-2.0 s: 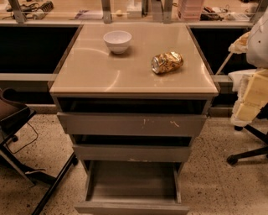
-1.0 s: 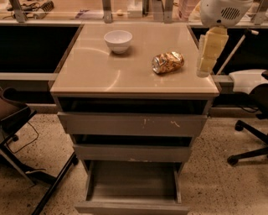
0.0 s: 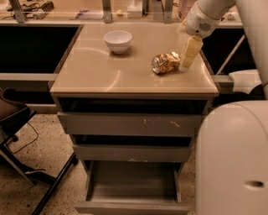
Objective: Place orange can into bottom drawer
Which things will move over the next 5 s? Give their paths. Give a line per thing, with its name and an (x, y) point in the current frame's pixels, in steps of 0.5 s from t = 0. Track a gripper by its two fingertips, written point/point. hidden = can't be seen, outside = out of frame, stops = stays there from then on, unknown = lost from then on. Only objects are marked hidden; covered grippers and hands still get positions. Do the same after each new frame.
robot gripper: (183, 70)/(178, 31) (179, 73)/(176, 37) (176, 76)/(174, 42) (169, 75)/(168, 40) (162, 78)/(161, 45) (162, 81)/(161, 51) (161, 81)/(160, 55) (160, 80)/(159, 57) stops

